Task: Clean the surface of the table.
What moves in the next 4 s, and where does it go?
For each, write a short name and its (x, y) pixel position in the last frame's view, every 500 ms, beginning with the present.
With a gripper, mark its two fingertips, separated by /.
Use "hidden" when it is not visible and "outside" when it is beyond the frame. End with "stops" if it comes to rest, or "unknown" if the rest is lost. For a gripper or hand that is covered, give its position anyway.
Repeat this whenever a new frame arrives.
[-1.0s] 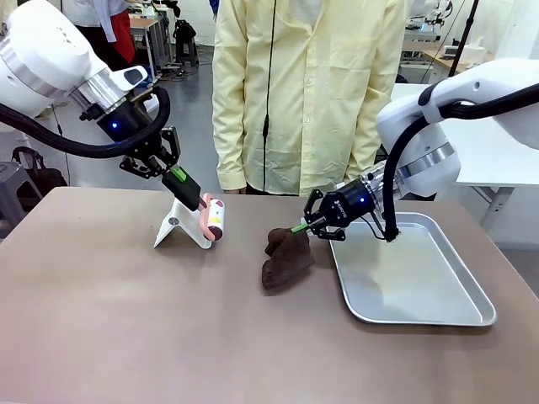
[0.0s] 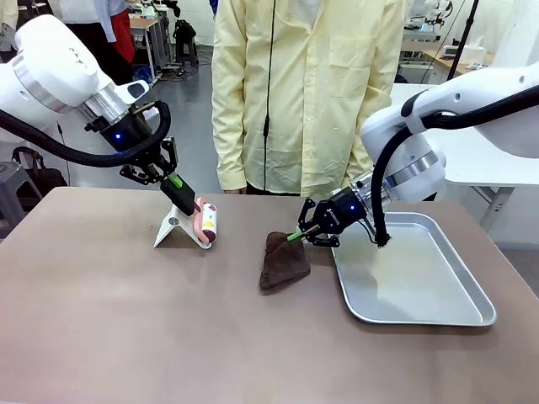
robot's left gripper: (181, 187)/(174, 191) (182, 188)/(174, 192) (184, 188)/(168, 196) (188, 180)/(157, 196) (186, 175)/(153, 192) (151, 180)/(120, 204) (75, 191)/(65, 232) (23, 184)/(31, 230) (21, 187)/(29, 233)
robot's right gripper: (290, 243)/(289, 241) (288, 245)/(287, 243) (302, 257)/(282, 228) (299, 258)/(282, 232) (304, 255)/(283, 225) (346, 235)/(323, 204) (422, 237)/(421, 191) (468, 259)/(482, 211) (466, 261)/(481, 214)

